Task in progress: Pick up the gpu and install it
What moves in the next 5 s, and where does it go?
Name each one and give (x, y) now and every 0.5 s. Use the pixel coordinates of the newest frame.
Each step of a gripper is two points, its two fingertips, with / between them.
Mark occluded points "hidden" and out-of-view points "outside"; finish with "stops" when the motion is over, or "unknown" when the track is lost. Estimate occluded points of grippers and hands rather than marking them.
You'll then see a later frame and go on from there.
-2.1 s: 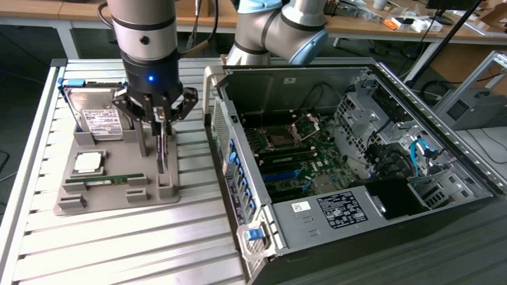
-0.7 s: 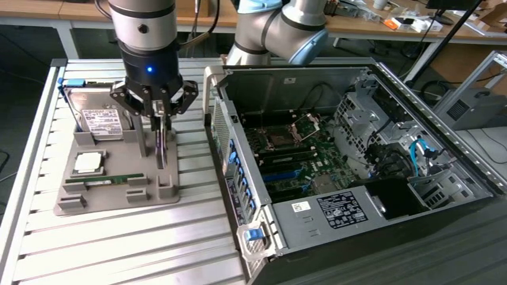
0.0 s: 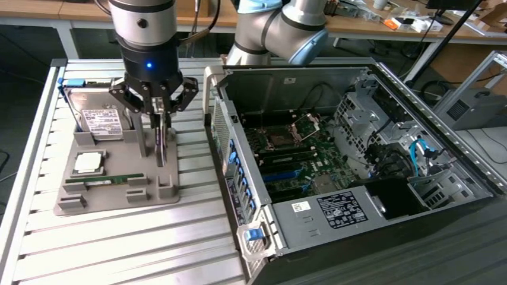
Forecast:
graphics card: (161, 135) (160, 133) (160, 131) (160, 129) (160, 127) (159, 124) (159, 122) (159, 119) (159, 117) (158, 114) (158, 110)
gripper: (166, 123)/(155, 124) (166, 121)/(155, 122) (166, 119)/(154, 120) (166, 117)/(154, 118) (166, 115)/(154, 115) (166, 113)/(154, 113) (165, 111)/(153, 111) (165, 108)/(153, 108) (165, 106)/(153, 106) (165, 103)/(152, 103) (165, 100)/(152, 100)

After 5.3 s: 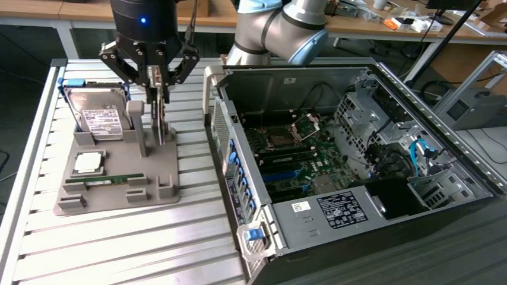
graphics card: (158, 108) (157, 105) (157, 101) (156, 98) (156, 95) (156, 91) (155, 88) (155, 84) (154, 81) (154, 77) (153, 74)
gripper: (164, 98)/(152, 99) (164, 95)/(151, 96) (164, 91)/(151, 92) (164, 89)/(150, 89) (163, 86)/(150, 86) (163, 83)/(150, 83) (163, 79)/(149, 79) (163, 76)/(149, 76) (162, 73)/(148, 73) (162, 70)/(148, 70) (162, 66)/(148, 66)

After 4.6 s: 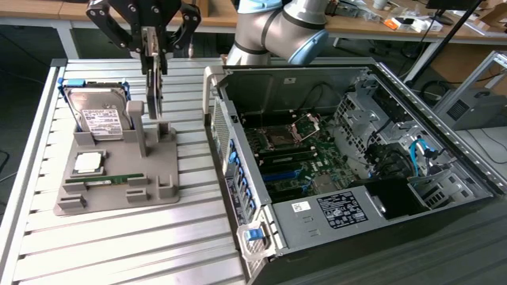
graphics card: (154, 77) (153, 73) (153, 69) (152, 66) (152, 61) (151, 58) (151, 57) (151, 57) (154, 57) (158, 59) (162, 61)
gripper: (162, 69)/(148, 69) (162, 66)/(147, 65) (161, 62)/(147, 62) (161, 59)/(147, 58) (161, 55)/(146, 55) (161, 52)/(146, 51) (161, 51)/(146, 51) (161, 51)/(146, 51) (163, 51)/(148, 51) (167, 53)/(152, 52) (170, 55)/(155, 55)

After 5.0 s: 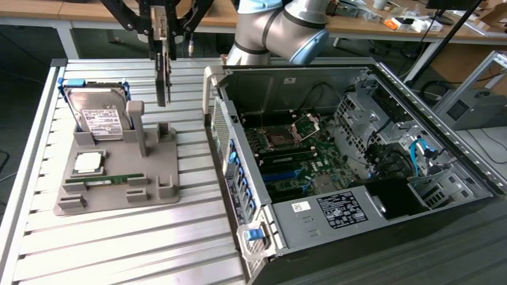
graphics card: (162, 61) (169, 62) (174, 63) (179, 64) (185, 64) (190, 64) (195, 64) (201, 65) (207, 65) (213, 66) (219, 66)
gripper: (170, 55)/(155, 55) (177, 56)/(162, 56) (182, 57)/(168, 57) (187, 58)/(172, 57) (191, 58)/(177, 58) (196, 58)/(182, 58) (201, 59)/(187, 58) (206, 59)/(192, 59) (212, 59)/(198, 59) (218, 59)/(205, 59) (224, 59)/(210, 59)

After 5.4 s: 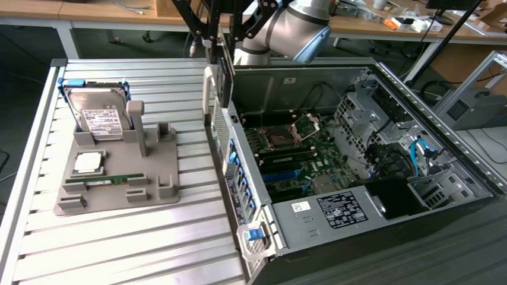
graphics card: (223, 66) (229, 67) (235, 68) (240, 69) (245, 69) (250, 70) (255, 71) (260, 72) (264, 73) (268, 74) (271, 75)
gripper: (228, 59)/(214, 59) (233, 60)/(220, 59) (238, 60)/(225, 60) (242, 60)/(229, 60) (248, 60)/(235, 60) (253, 60)/(240, 60) (257, 60)/(245, 60) (262, 61)/(249, 61) (265, 63)/(253, 63) (269, 64)/(257, 64) (273, 66)/(260, 66)

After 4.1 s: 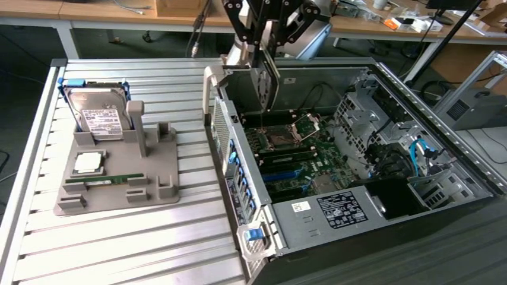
graphics card: (265, 73) (268, 74) (272, 75) (276, 76) (280, 77) (284, 79) (288, 80) (292, 81) (296, 82) (301, 84) (304, 85)
gripper: (266, 63)/(254, 63) (270, 65)/(258, 65) (273, 66)/(261, 66) (276, 67)/(264, 67) (280, 69)/(268, 69) (283, 70)/(271, 70) (287, 71)/(275, 71) (291, 72)/(279, 72) (295, 73)/(283, 73) (299, 74)/(288, 74) (303, 75)/(292, 75)

